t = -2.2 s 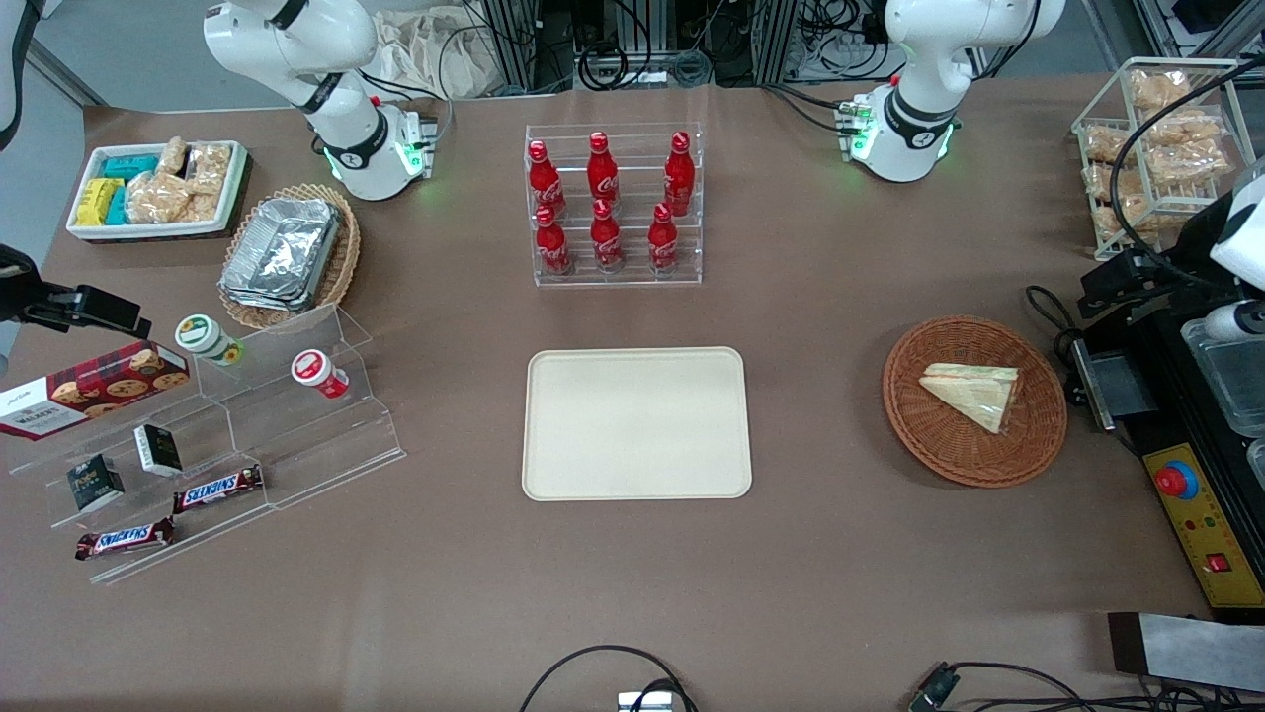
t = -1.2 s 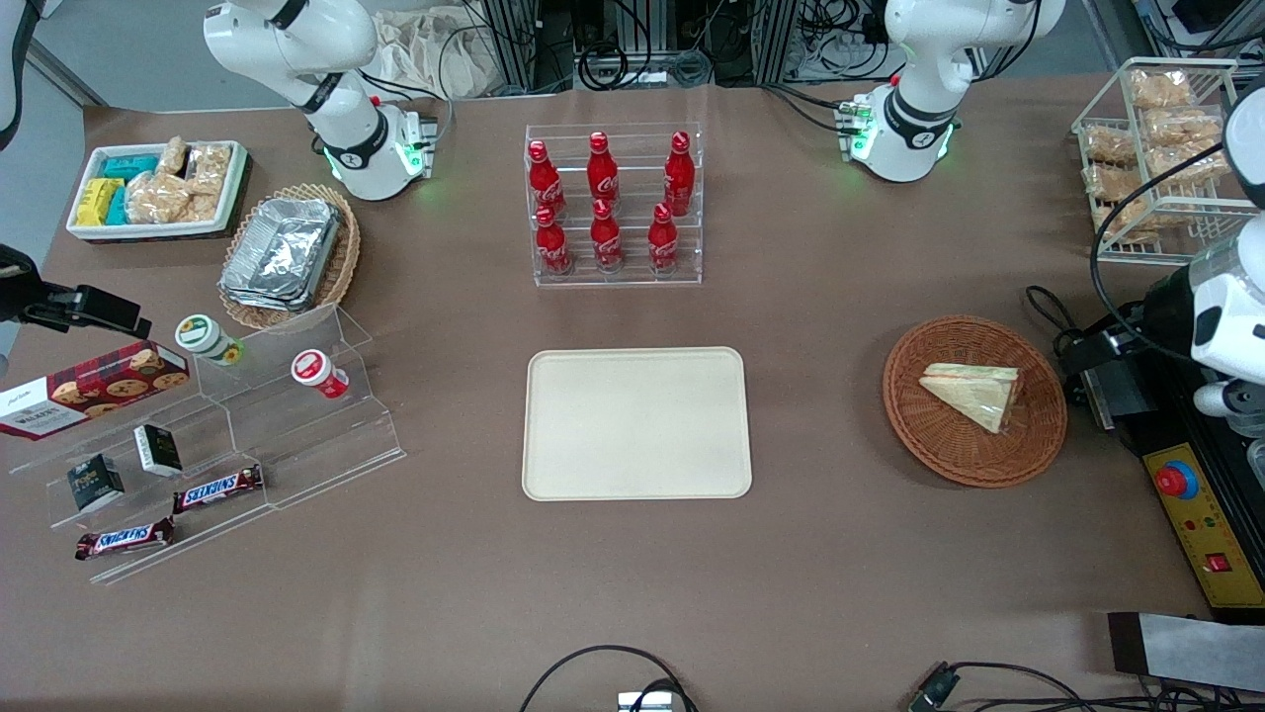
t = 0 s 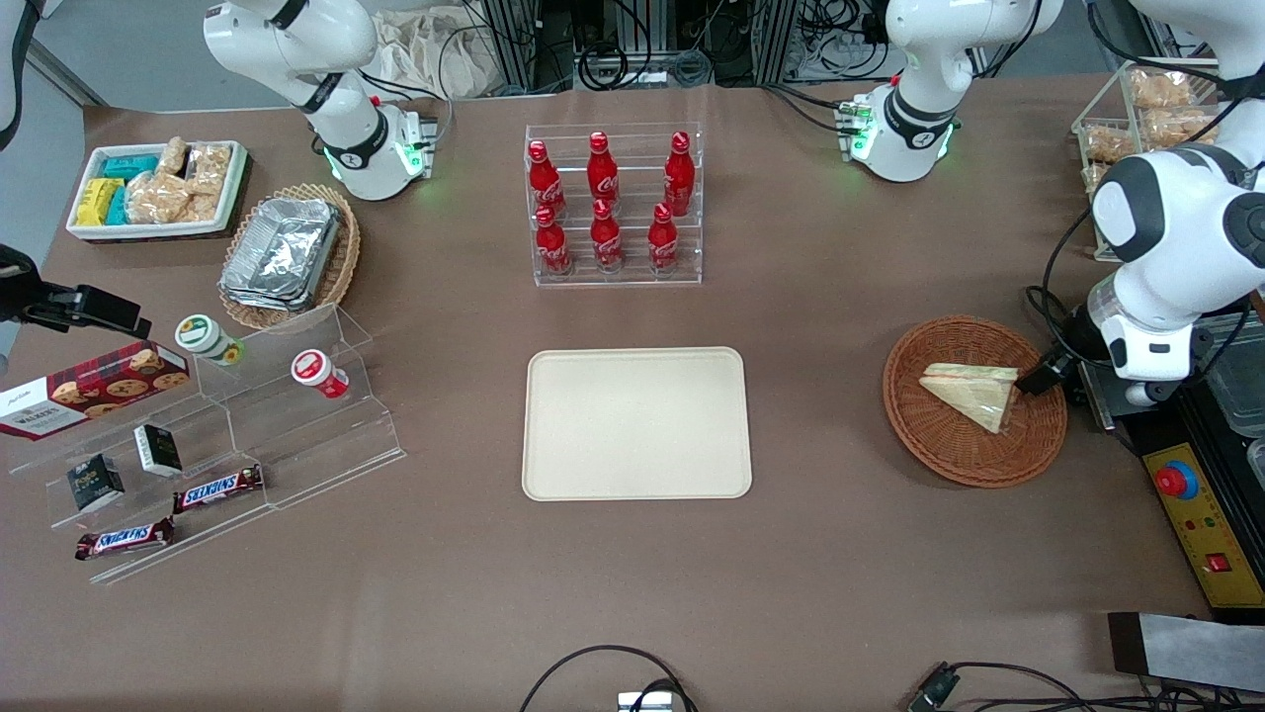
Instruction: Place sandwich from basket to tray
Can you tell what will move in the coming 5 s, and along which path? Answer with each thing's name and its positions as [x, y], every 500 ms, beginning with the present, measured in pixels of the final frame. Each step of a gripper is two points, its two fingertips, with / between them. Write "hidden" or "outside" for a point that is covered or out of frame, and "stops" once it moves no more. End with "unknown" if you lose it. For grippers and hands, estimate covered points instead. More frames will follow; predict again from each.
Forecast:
wrapped triangular sandwich: [974, 392] [974, 392] [974, 392] [974, 392] [975, 390] [984, 378] [992, 366] [955, 354] [876, 343] [819, 348] [769, 358]
gripper: [1022, 386]/[1057, 348] [1010, 388]/[1039, 350] [1001, 397]/[1028, 359] [993, 404]/[1018, 367] [980, 402]/[998, 379] [982, 396]/[989, 388] [999, 371]/[1010, 363] [965, 350]/[981, 345] [876, 335]/[895, 333] [814, 321]/[833, 322] [754, 323]/[771, 327]

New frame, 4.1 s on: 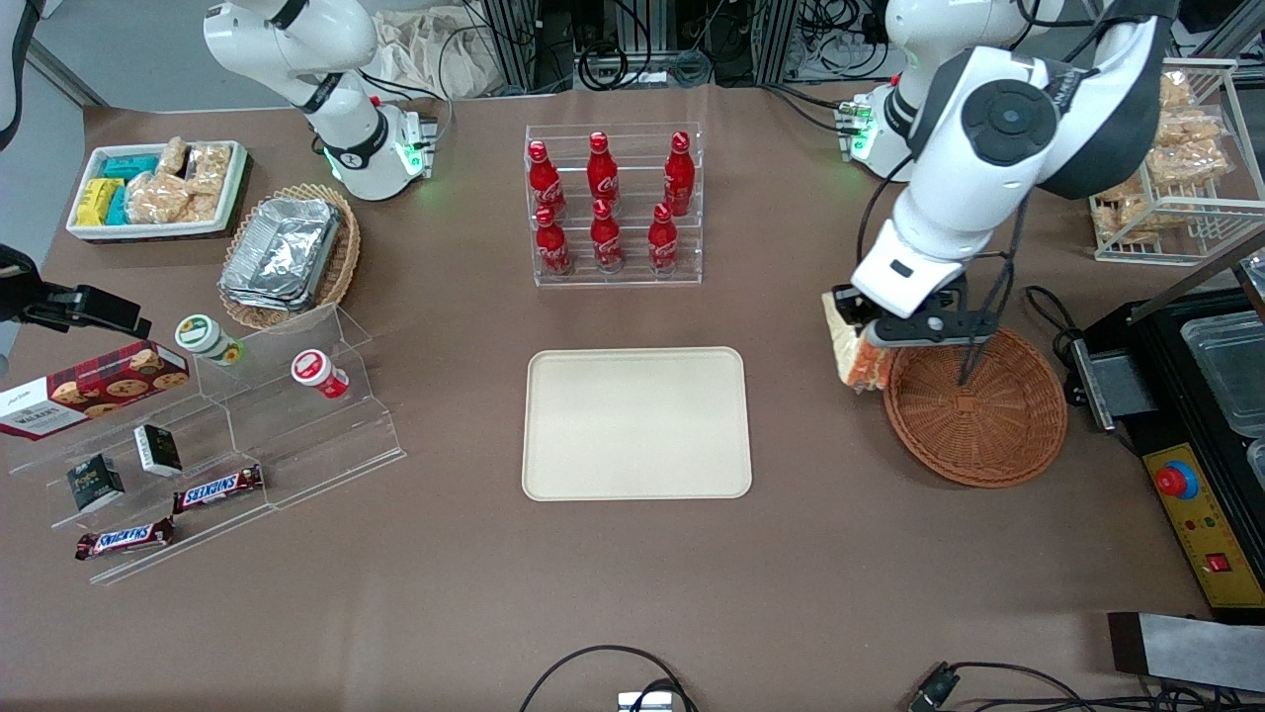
wrapped triangular sandwich: [858, 340] [808, 350] [757, 360] [719, 376] hidden hidden hidden hidden hidden hidden [714, 400]
gripper: [859, 332]/[878, 331] [800, 318]/[819, 320] [743, 329]/[760, 332] [716, 356]/[732, 359] [700, 376]/[716, 378] [701, 390]/[716, 391] [702, 392]/[717, 394] [698, 398]/[718, 399] [683, 407]/[737, 408] [696, 421]/[754, 418] [752, 425]/[816, 412]

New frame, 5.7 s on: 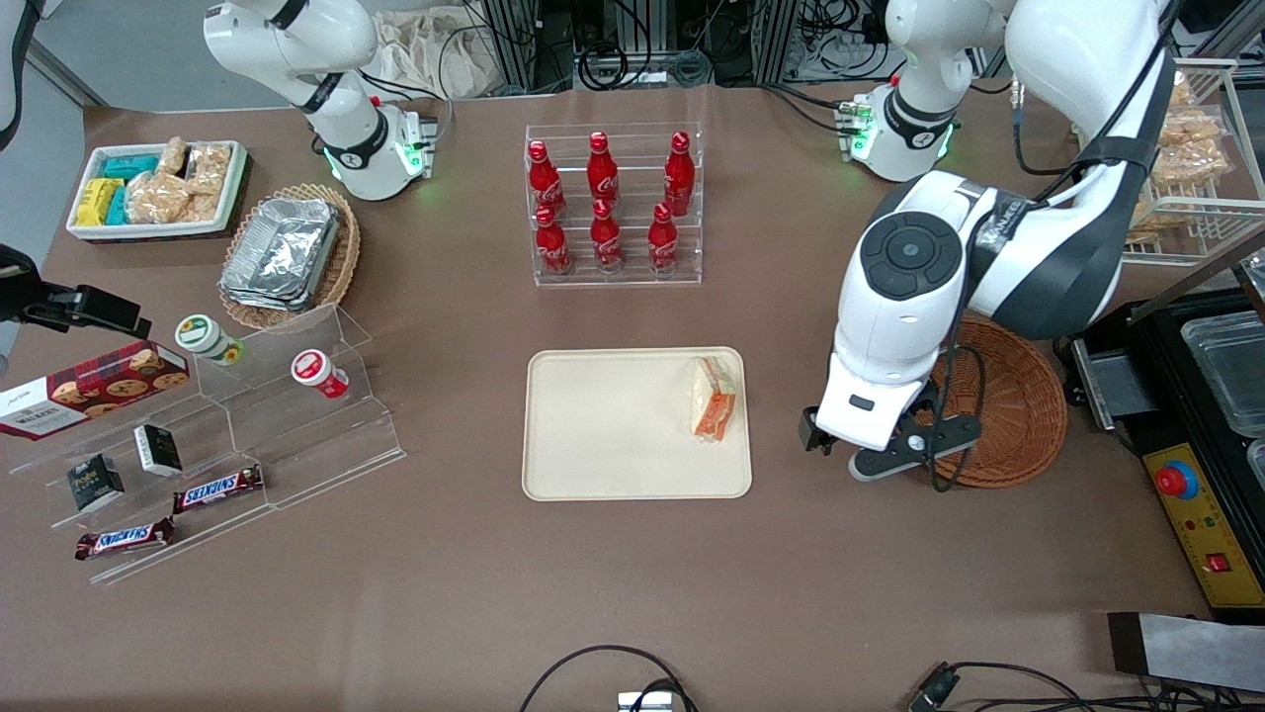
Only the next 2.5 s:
gripper: [827, 449]/[895, 425] [846, 453]/[914, 428] [915, 436]/[989, 417] [987, 400]/[1065, 388] [1070, 344]/[1155, 335] [1117, 289]/[1209, 282]

